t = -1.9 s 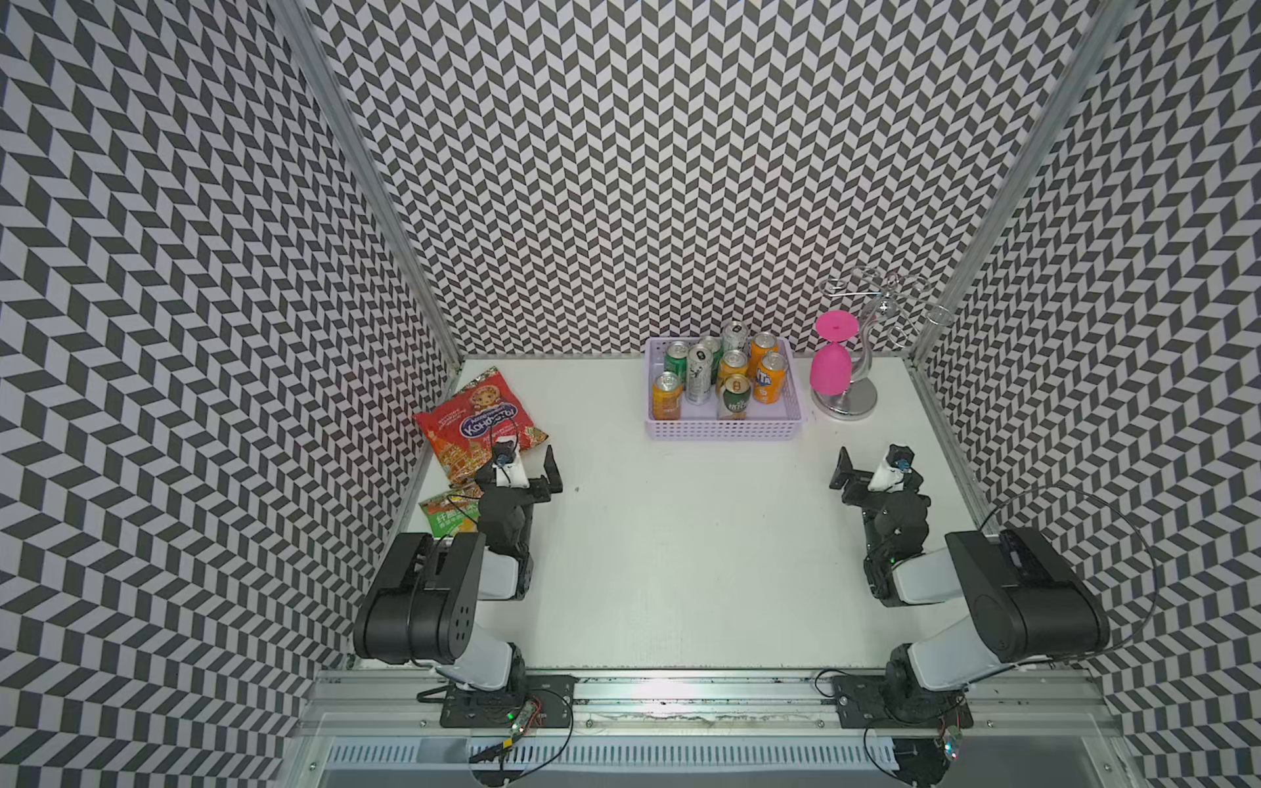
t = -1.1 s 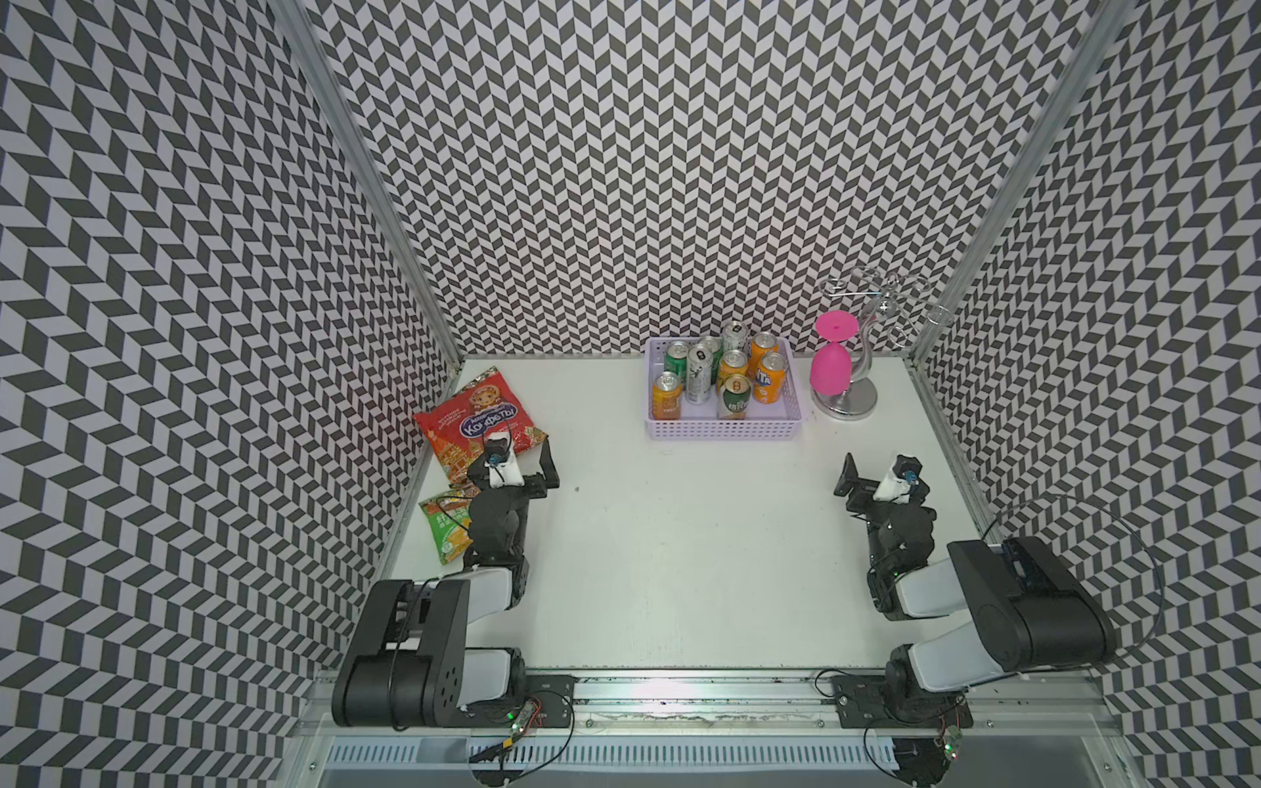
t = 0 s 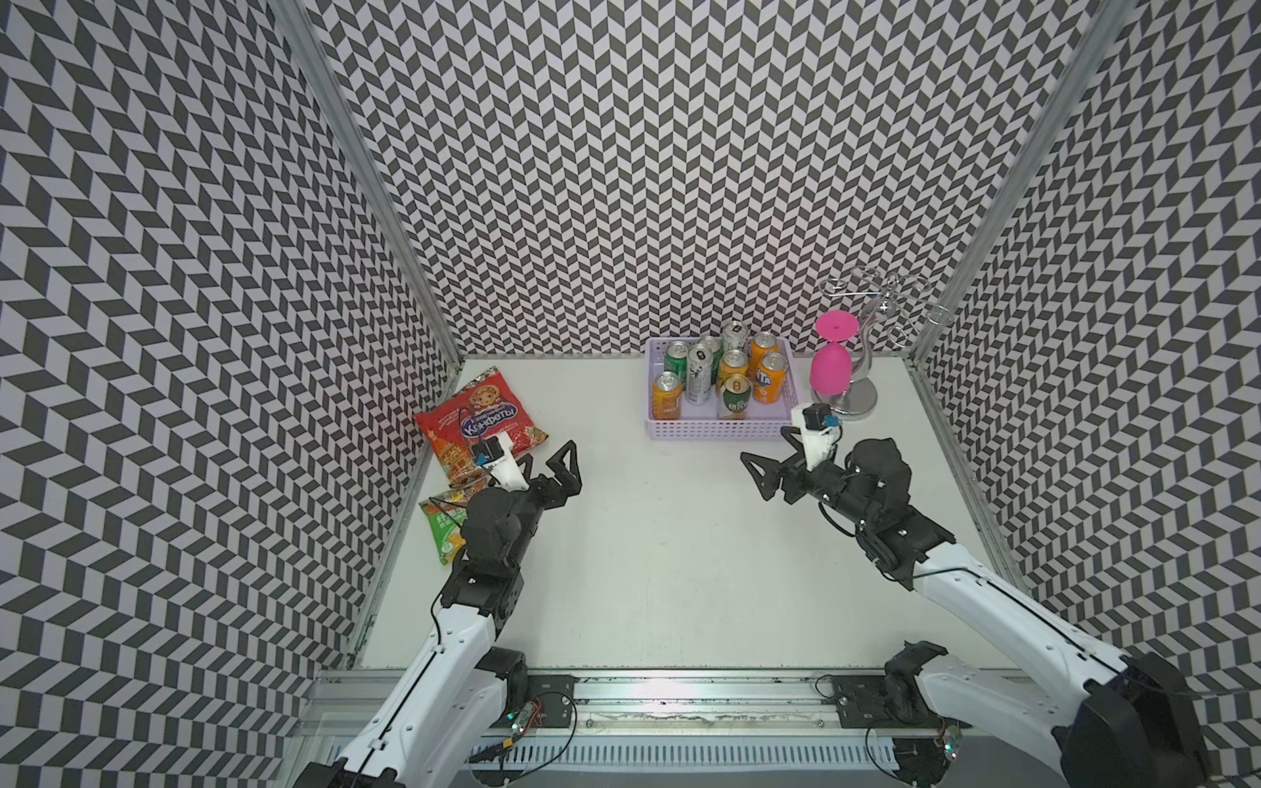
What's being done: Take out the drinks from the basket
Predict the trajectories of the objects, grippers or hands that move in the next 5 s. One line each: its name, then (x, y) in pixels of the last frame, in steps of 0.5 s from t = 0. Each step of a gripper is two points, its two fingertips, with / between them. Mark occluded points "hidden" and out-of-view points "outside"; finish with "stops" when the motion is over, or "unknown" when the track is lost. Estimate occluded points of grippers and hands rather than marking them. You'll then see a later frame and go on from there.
purple plastic basket: (721, 390) (721, 390) (721, 390) (721, 390) (721, 390) (721, 390) (720, 396) (713, 418) (704, 444) (702, 454) (705, 455)
orange can: (666, 396) (666, 396) (666, 396) (666, 396) (666, 396) (666, 396) (664, 403) (654, 426) (642, 455) (639, 465) (640, 469)
tall white can: (699, 372) (699, 372) (699, 372) (699, 372) (699, 372) (699, 372) (698, 378) (691, 400) (681, 428) (678, 438) (678, 439)
green can: (676, 364) (676, 364) (676, 364) (676, 364) (676, 364) (676, 364) (675, 370) (669, 390) (658, 418) (655, 428) (654, 429)
green can: (709, 359) (709, 359) (709, 359) (709, 359) (709, 359) (709, 359) (708, 364) (703, 386) (693, 412) stops
tall white can: (735, 349) (735, 349) (735, 349) (735, 349) (735, 349) (735, 350) (735, 358) (732, 377) (722, 402) stops
orange can: (733, 372) (733, 372) (733, 372) (733, 372) (733, 372) (733, 372) (733, 379) (730, 402) (720, 428) (718, 438) (717, 439)
orange can: (763, 355) (763, 355) (763, 355) (763, 355) (763, 355) (763, 355) (763, 362) (761, 384) (754, 409) stops
orange Fanta can: (770, 378) (770, 378) (770, 378) (770, 378) (770, 378) (770, 378) (770, 385) (769, 409) (762, 434) (759, 444) hidden
robot's right gripper: (743, 454)/(782, 431) (669, 442)/(699, 413) (661, 429)/(687, 399) (670, 433)/(683, 409) (675, 432)/(680, 418) (676, 429)/(678, 423) (673, 432)/(674, 428) (661, 463)/(662, 459) (651, 496)/(651, 492) (648, 513)/(649, 503) (657, 500)/(669, 463)

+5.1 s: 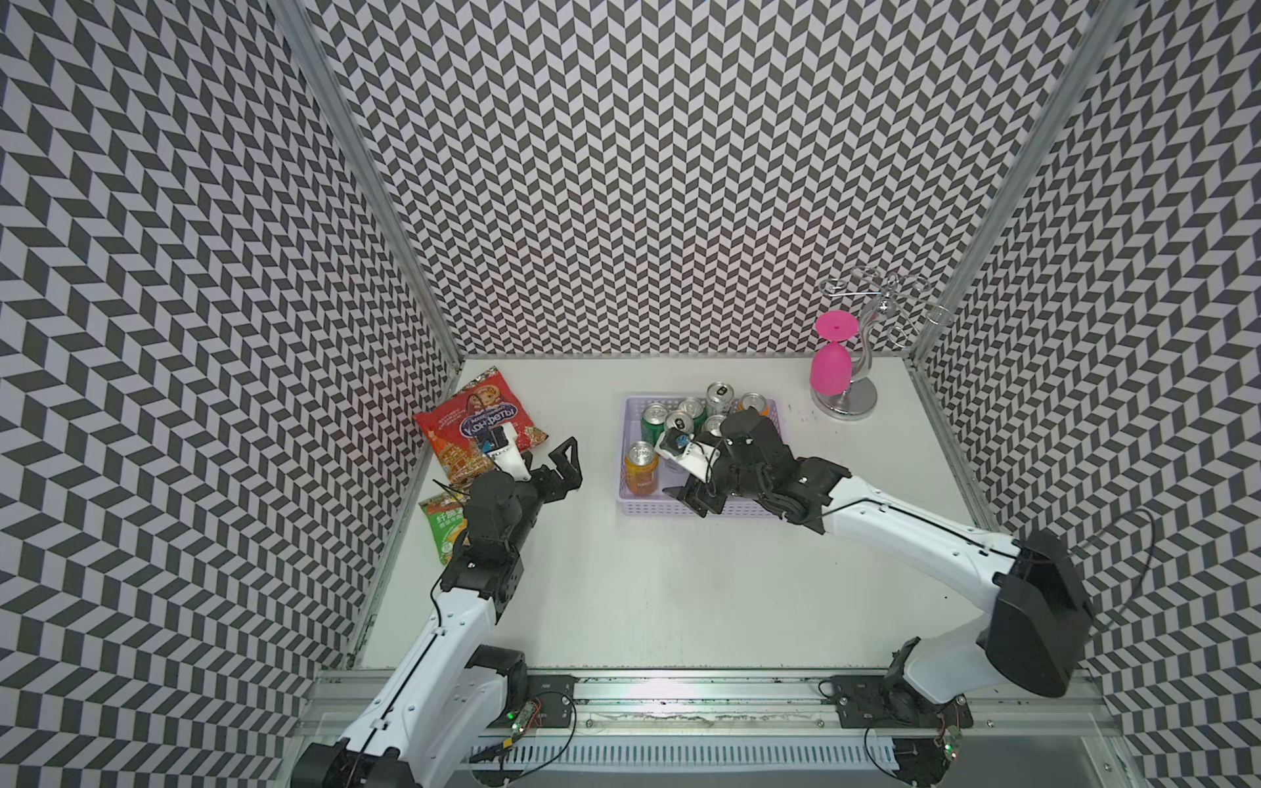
orange can: (640, 469) (640, 469) (640, 469) (640, 469) (640, 469) (640, 469) (635, 473) (626, 482) (617, 490) (613, 510) (609, 528)
robot's left gripper: (534, 453)/(576, 442) (608, 439)/(653, 444) (627, 447)/(672, 461) (630, 453)/(671, 468) (634, 455)/(668, 469) (639, 458)/(668, 470) (639, 443)/(669, 455) (620, 427)/(655, 439) (593, 470)/(628, 480) (587, 507)/(622, 514) (588, 512)/(622, 519)
robot's right gripper: (665, 491)/(682, 452) (768, 442)/(814, 422) (790, 434)/(838, 420) stops

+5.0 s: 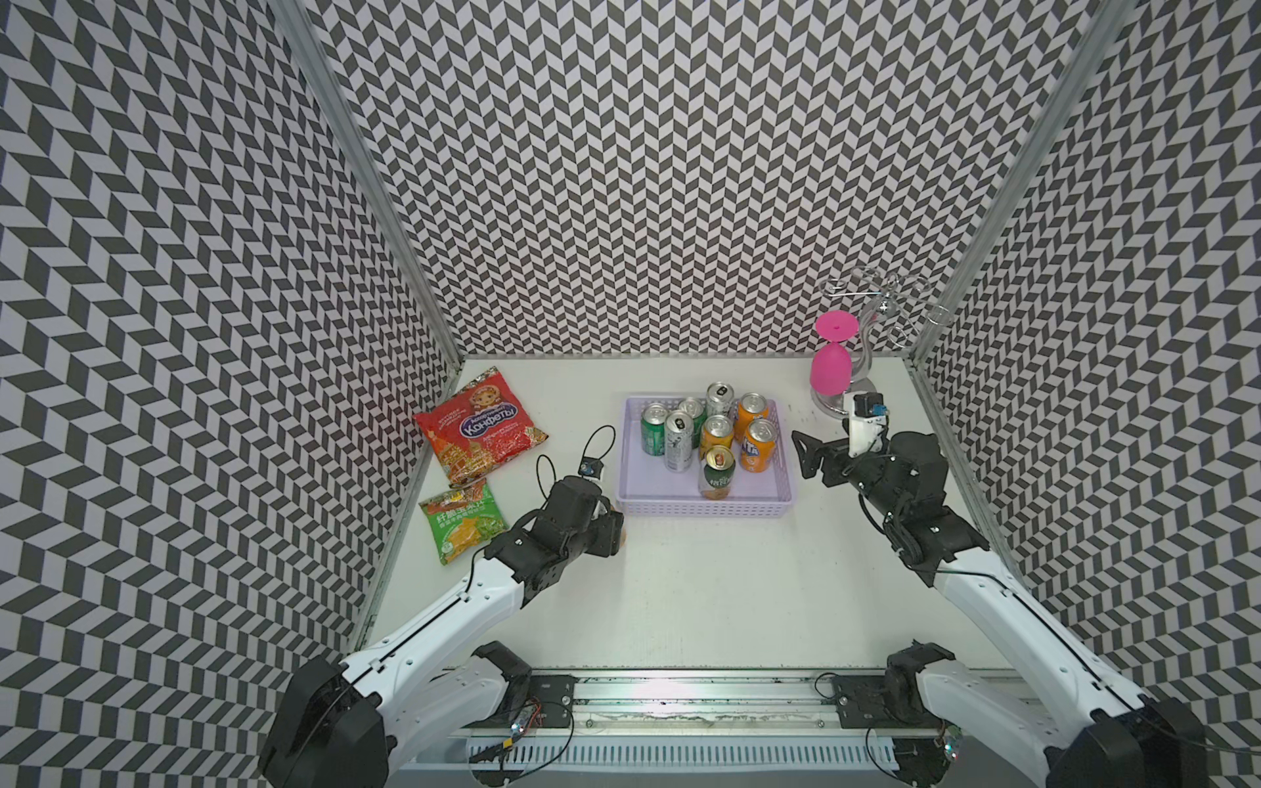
robot's left gripper: (588, 513)/(621, 520) (590, 516)/(624, 523) (593, 516)/(626, 523) (591, 509)/(633, 518) (611, 449)/(656, 463) (655, 421)/(695, 439) (670, 420)/(705, 437) (674, 422)/(699, 434) (673, 424)/(698, 437) (665, 411)/(692, 424) (659, 413)/(689, 428)

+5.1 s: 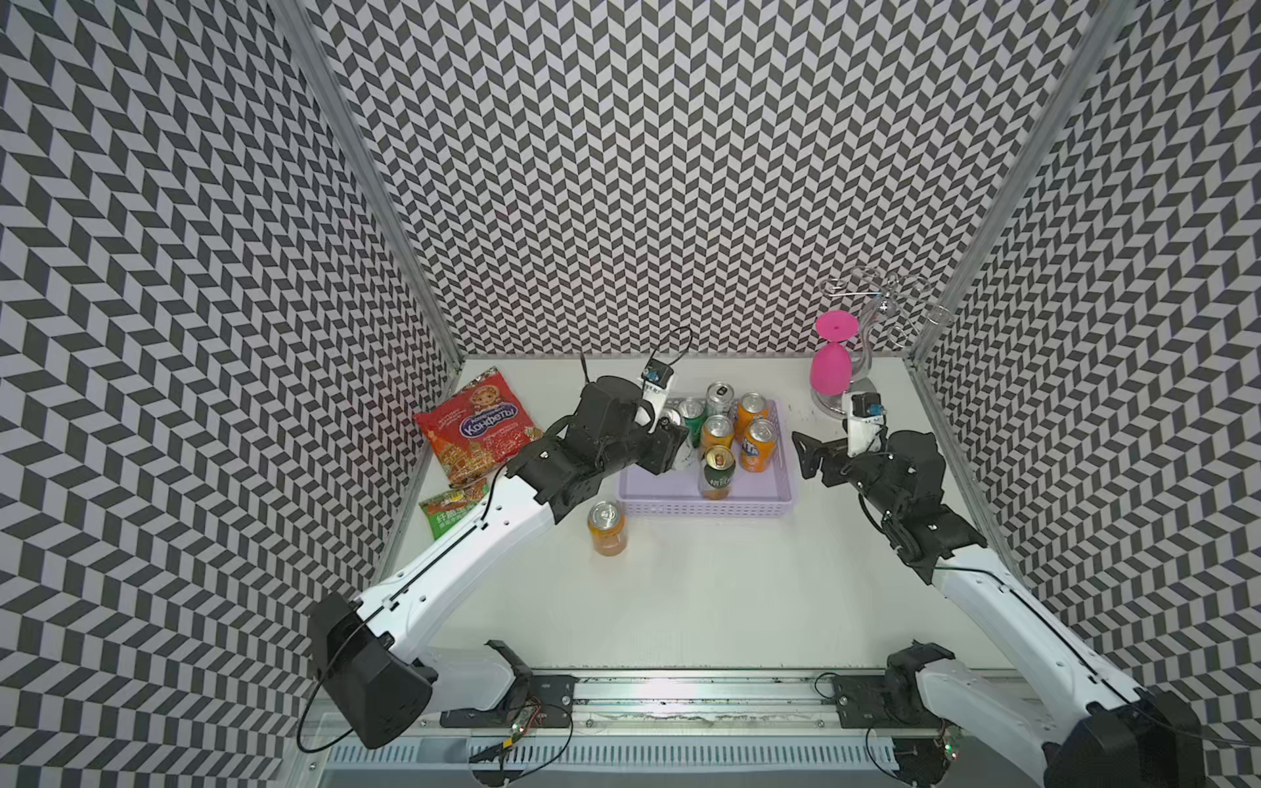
tall white can: (672, 439) (667, 474) (664, 508) (660, 516) stops
robot's left gripper: (658, 417)/(687, 432) (655, 452)/(685, 468) (651, 486)/(680, 503) (651, 492)/(678, 509) (647, 497)/(674, 514) (646, 497)/(673, 512) (640, 491)/(675, 510) (632, 469)/(676, 490) (632, 427)/(678, 445) (634, 425)/(675, 439) (642, 419)/(679, 432)

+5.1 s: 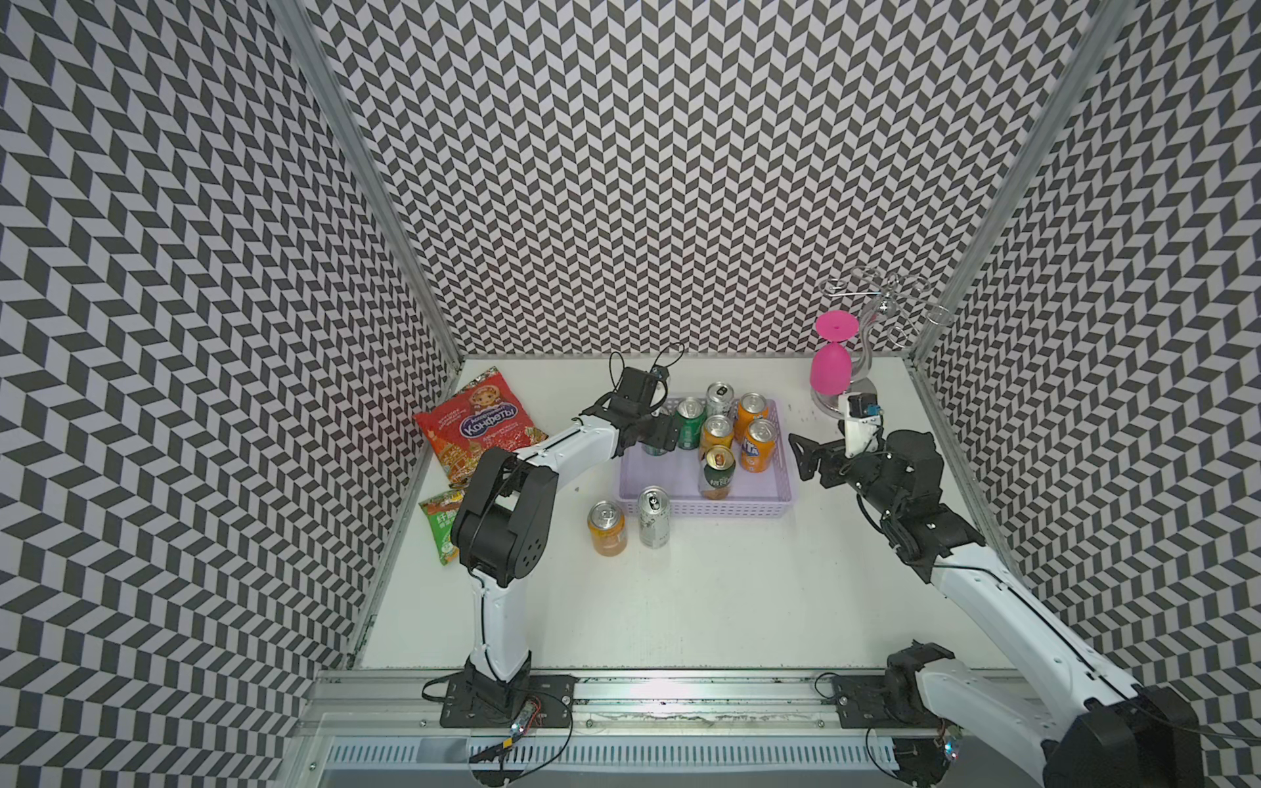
robot's left gripper: (643, 417)/(680, 430) (648, 418)/(676, 428) (646, 422)/(674, 431) (641, 415)/(671, 426) (653, 407)/(685, 422) (671, 427)/(704, 447) (691, 467)/(722, 491) (700, 481)/(730, 507) (704, 495)/(732, 520) stops

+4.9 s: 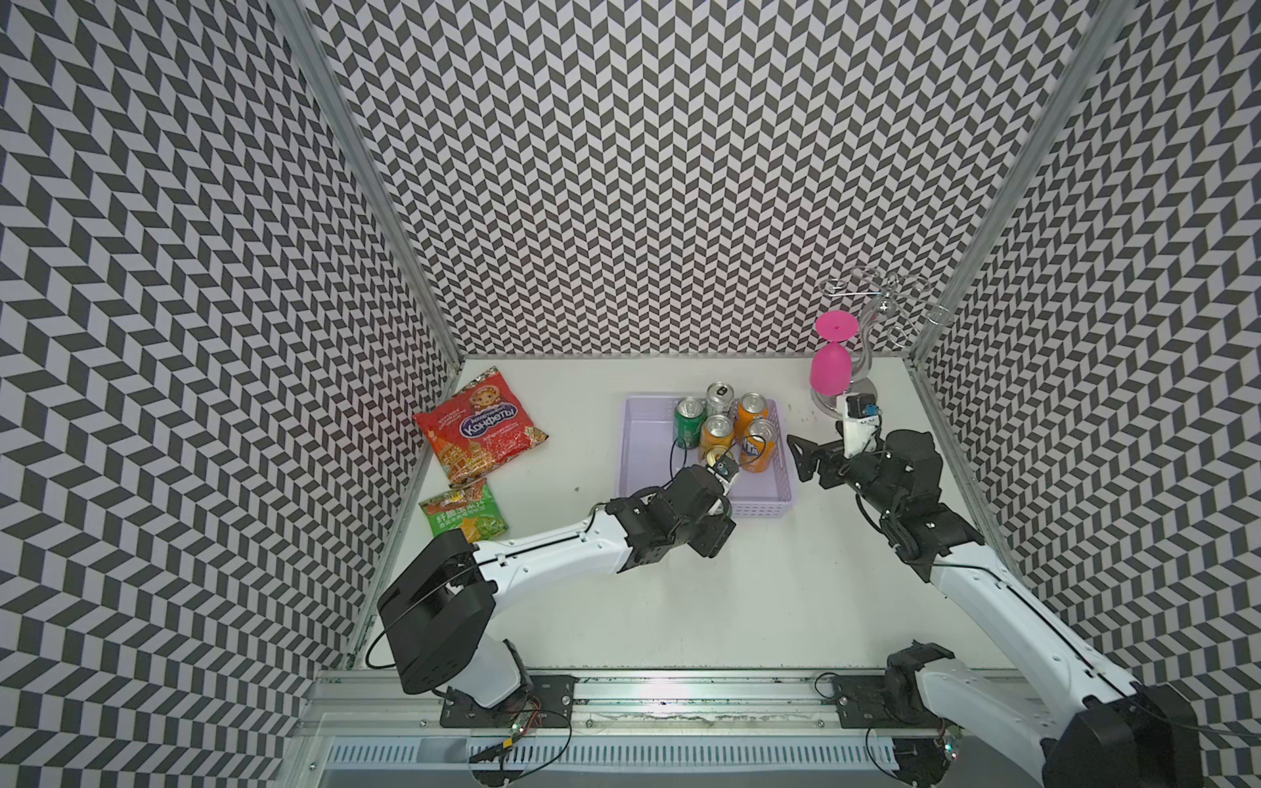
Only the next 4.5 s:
robot's left gripper: (702, 501)/(731, 524) (697, 505)/(729, 525) (694, 516)/(728, 530) (690, 517)/(724, 529) (697, 507)/(735, 521) (702, 495)/(745, 510) (692, 459)/(745, 482) (632, 418)/(685, 438) (588, 421)/(638, 439) (588, 439)/(634, 457)
robot's right gripper: (788, 438)/(834, 425) (788, 438)/(834, 425) (788, 438)/(834, 425) (787, 439)/(833, 425) (787, 439)/(833, 425) (787, 439)/(833, 425) (787, 439)/(833, 425) (783, 442)/(826, 426) (772, 443)/(813, 428) (723, 440)/(764, 423)

